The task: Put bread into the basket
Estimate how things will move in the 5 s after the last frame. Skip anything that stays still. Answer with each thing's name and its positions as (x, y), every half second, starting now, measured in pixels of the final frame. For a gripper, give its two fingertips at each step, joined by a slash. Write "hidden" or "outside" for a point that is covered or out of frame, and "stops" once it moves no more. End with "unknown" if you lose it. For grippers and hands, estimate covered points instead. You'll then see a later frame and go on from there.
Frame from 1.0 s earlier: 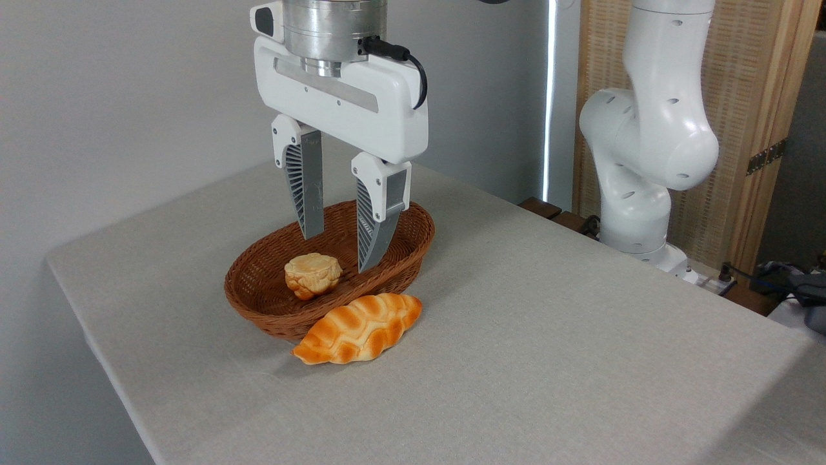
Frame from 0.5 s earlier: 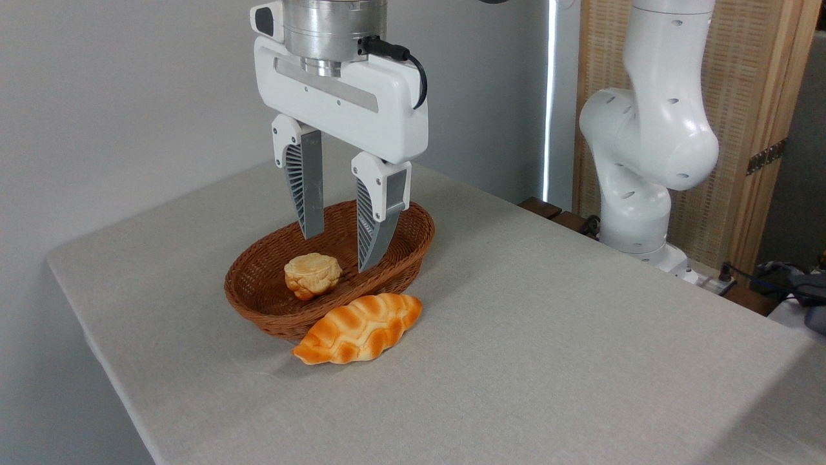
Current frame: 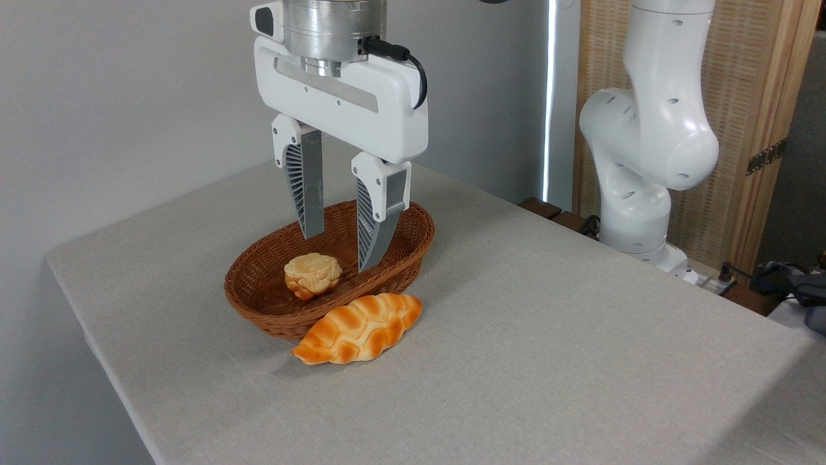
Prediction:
braided golden bread loaf: (359, 328) (359, 328) (359, 328) (359, 328) (359, 328) (359, 328) (360, 328) (361, 327) (366, 327) (371, 333) (375, 338)
robot gripper: (314, 236)/(366, 270) (326, 243)/(380, 272) (333, 282)/(394, 300) (329, 325)/(387, 340) (296, 349)/(352, 360) (276, 351)/(329, 369) (282, 352)/(327, 381) (293, 353)/(330, 393) (312, 359)/(341, 397) (327, 380)/(367, 401) (334, 388)/(367, 399)

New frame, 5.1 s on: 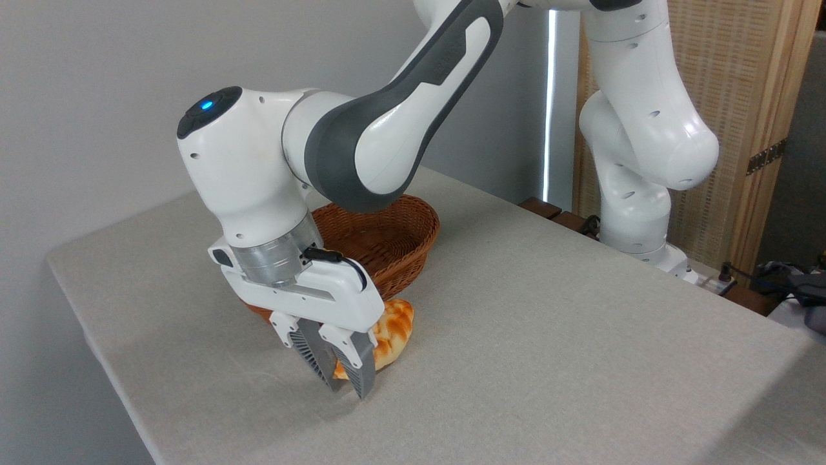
braided golden bread loaf: (376, 338) (377, 338) (377, 340) (376, 340) (353, 325) (330, 311) (301, 228) (295, 223) (284, 275) (281, 287) (281, 287)
robot gripper: (336, 389)/(365, 398) (342, 391)/(359, 397) (348, 393)/(354, 394) (343, 390)/(348, 391) (325, 350)/(330, 352) (306, 310)/(311, 313) (270, 221)/(277, 223) (255, 195)/(271, 202) (252, 197)/(289, 217) (265, 217)/(312, 242) (288, 242)/(336, 275)

